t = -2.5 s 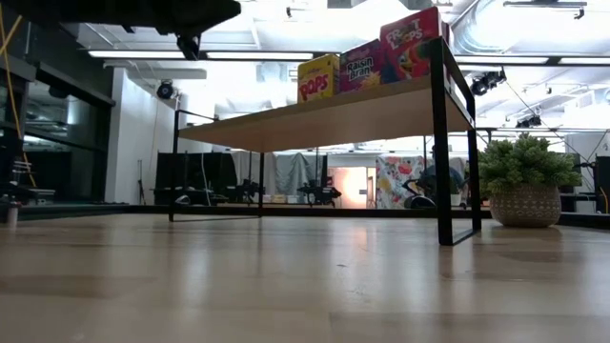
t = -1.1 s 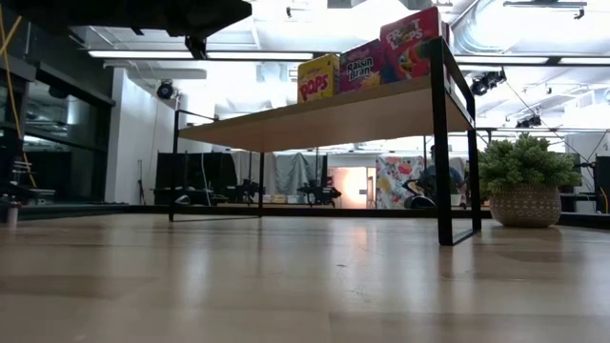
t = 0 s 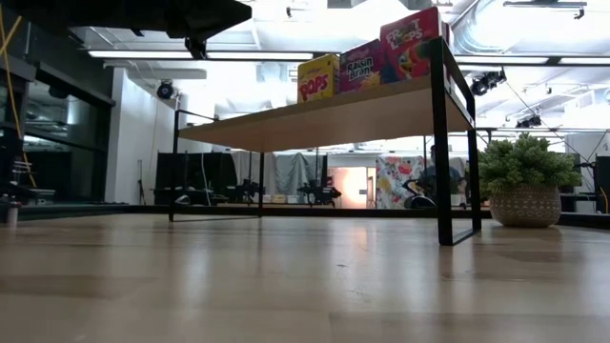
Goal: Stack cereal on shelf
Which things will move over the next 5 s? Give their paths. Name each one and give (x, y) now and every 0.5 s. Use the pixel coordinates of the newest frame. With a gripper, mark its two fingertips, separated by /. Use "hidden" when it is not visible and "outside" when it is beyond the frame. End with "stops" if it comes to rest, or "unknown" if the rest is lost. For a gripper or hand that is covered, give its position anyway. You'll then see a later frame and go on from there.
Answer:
yellow Corn Pops cereal box: hidden hidden hidden hidden hidden hidden (351, 2) (347, 22) (342, 35) (341, 40) (353, 44)
robot's left gripper: (252, 12)/(252, 12) (252, 12)/(252, 12) (252, 12)/(252, 12) (252, 12)/(252, 12) (252, 12)/(252, 12) outside stops
robot's right gripper: outside outside outside outside outside outside outside (366, 10)/(367, 19) (357, 18)/(360, 27) (342, 13)/(348, 28) (326, 1)/(331, 18)

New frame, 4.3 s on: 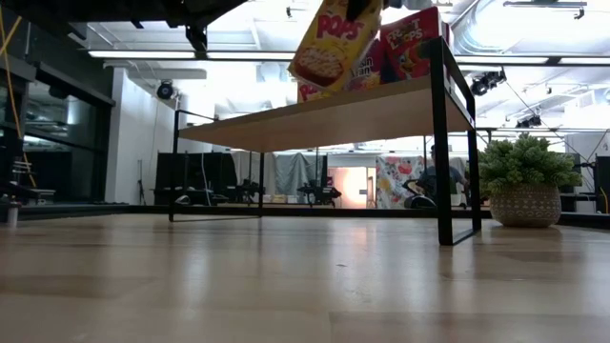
yellow Corn Pops cereal box: (336, 38) (349, 42) (361, 46) (363, 47) (363, 47) (364, 47) (366, 44) (364, 40) (329, 44) (284, 66) (299, 75)
robot's left gripper: outside outside outside (300, 24)/(297, 7) (327, 61)/(327, 41) (348, 63)/(343, 39) (356, 65)/(348, 39) (357, 57)/(354, 43) (314, 60)/(307, 49) (283, 71)/(275, 63) (298, 89)/(290, 82)
robot's right gripper: (351, 19)/(355, 31) (335, 9)/(341, 26) outside outside outside outside outside outside outside outside outside

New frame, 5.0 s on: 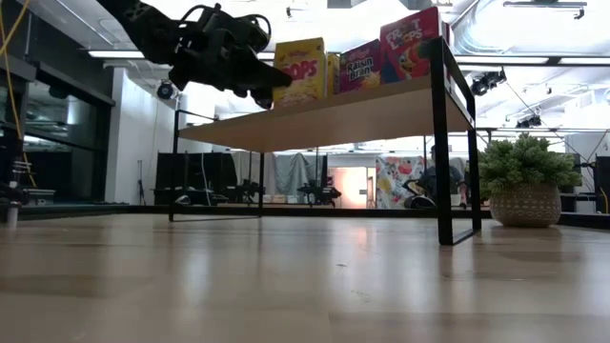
robot's left gripper: (298, 89)/(290, 82) (301, 94)/(292, 82) (294, 91)/(286, 78) (265, 88)/(259, 77) (267, 98)/(267, 97) (290, 75)/(290, 75) (304, 88)/(304, 88) (285, 47)/(285, 47) outside outside outside

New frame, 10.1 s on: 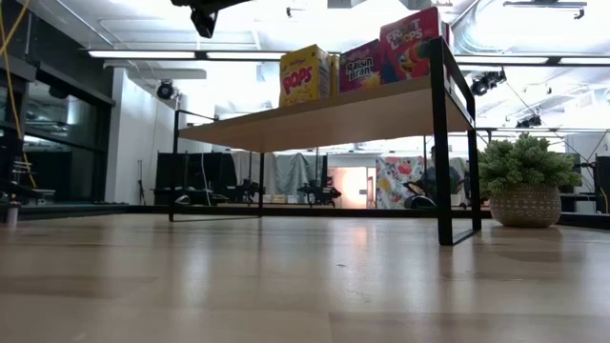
purple Raisin Bran cereal box: hidden hidden hidden hidden hidden hidden (344, 10) (342, 42) (346, 49) stops
robot's right gripper: outside outside outside outside outside outside outside (343, 29)/(351, 38) (346, 34)/(355, 43) stops

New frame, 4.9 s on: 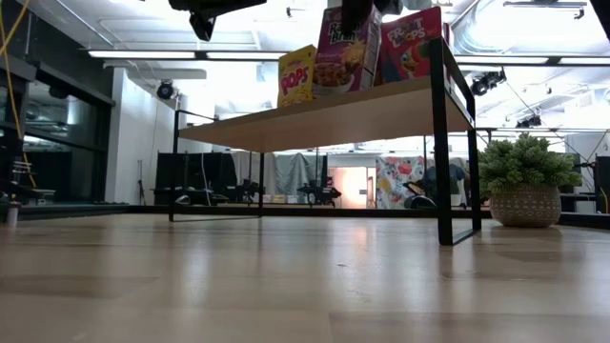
robot's right gripper: (347, 36)/(355, 46) (344, 36)/(356, 48) (337, 35)/(349, 46) outside/(335, 6) (339, 15)/(339, 16) (321, 36)/(321, 36) (322, 44)/(322, 44) (308, 25)/(308, 25) (328, 27)/(328, 27) (318, 64)/(318, 64) (324, 75)/(324, 75)

